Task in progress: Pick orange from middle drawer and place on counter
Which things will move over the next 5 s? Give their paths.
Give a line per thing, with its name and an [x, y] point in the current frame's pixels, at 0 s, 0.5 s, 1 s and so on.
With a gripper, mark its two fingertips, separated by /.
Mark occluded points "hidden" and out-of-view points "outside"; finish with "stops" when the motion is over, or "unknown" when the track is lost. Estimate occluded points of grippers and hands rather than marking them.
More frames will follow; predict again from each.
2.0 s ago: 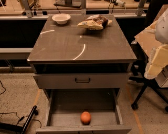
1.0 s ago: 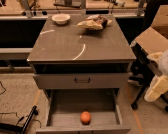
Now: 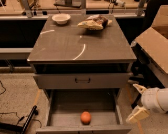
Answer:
robot gripper: [127, 121]/[133, 85] [125, 121]/[132, 85] [123, 121]/[131, 85] [112, 122]/[120, 89] [101, 124]/[110, 93] [92, 122]/[101, 93] [89, 122]/[98, 93] [87, 123]/[95, 94] [84, 123]/[93, 95] [83, 122]/[91, 96] [82, 123]/[90, 96]

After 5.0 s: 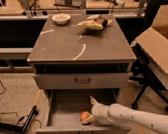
orange: [86, 118] [86, 118] [86, 118] [86, 117] [86, 115] stops
robot gripper: [82, 123]/[90, 96] [81, 124]/[89, 98] [80, 125]/[88, 99] [79, 124]/[85, 101] [77, 120]/[81, 105] [78, 117]/[80, 107] [77, 115]/[79, 107] [78, 114]/[79, 108] [78, 113]/[79, 109] [77, 113]/[78, 108] [78, 118]/[80, 105]

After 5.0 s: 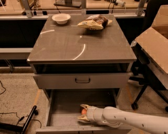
robot gripper: [78, 118]/[80, 105] [78, 125]/[85, 99] [79, 123]/[85, 101] [79, 121]/[83, 103] [79, 119]/[83, 104] [79, 118]/[82, 105] stops

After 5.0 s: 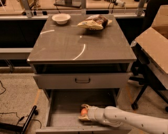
orange: [86, 113] [84, 111] [82, 108] [81, 104] [82, 96] [84, 89] [84, 86] [84, 80] [86, 68] [86, 52] [84, 40]
robot gripper: [78, 118]/[82, 105] [76, 115]/[79, 103] [73, 113]/[76, 100] [72, 109]/[75, 96] [73, 101]/[76, 88] [74, 95]/[77, 81] [74, 92]/[77, 77] [74, 85]/[77, 71] [75, 74]/[77, 60] [76, 58]/[77, 44] [74, 45]/[75, 32]

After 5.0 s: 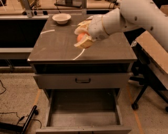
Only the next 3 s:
orange: [84, 40] [83, 32] [84, 29] [85, 34] [85, 39] stops
robot gripper: [74, 45]/[75, 32] [74, 36]/[75, 24] [75, 32]/[76, 21] [76, 37]/[78, 27] [76, 42]/[78, 32] stops

